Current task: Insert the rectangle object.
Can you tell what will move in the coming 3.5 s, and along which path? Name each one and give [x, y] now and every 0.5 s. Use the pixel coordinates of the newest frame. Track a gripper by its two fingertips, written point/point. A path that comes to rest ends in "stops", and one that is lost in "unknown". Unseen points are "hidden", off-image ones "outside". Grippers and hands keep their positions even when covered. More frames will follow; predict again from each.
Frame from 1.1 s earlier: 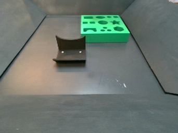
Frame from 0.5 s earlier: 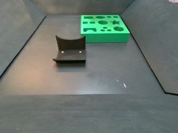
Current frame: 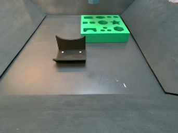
blue rectangular block: [93, 1] [94, 2] [91, 4] [87, 7] [88, 8] [89, 8] [89, 14] [88, 17]
robot gripper: outside outside outside [89, 5]/[89, 3] [89, 7]/[89, 5] [91, 7]/[90, 5] [90, 13]/[90, 11] [90, 17]/[90, 14]

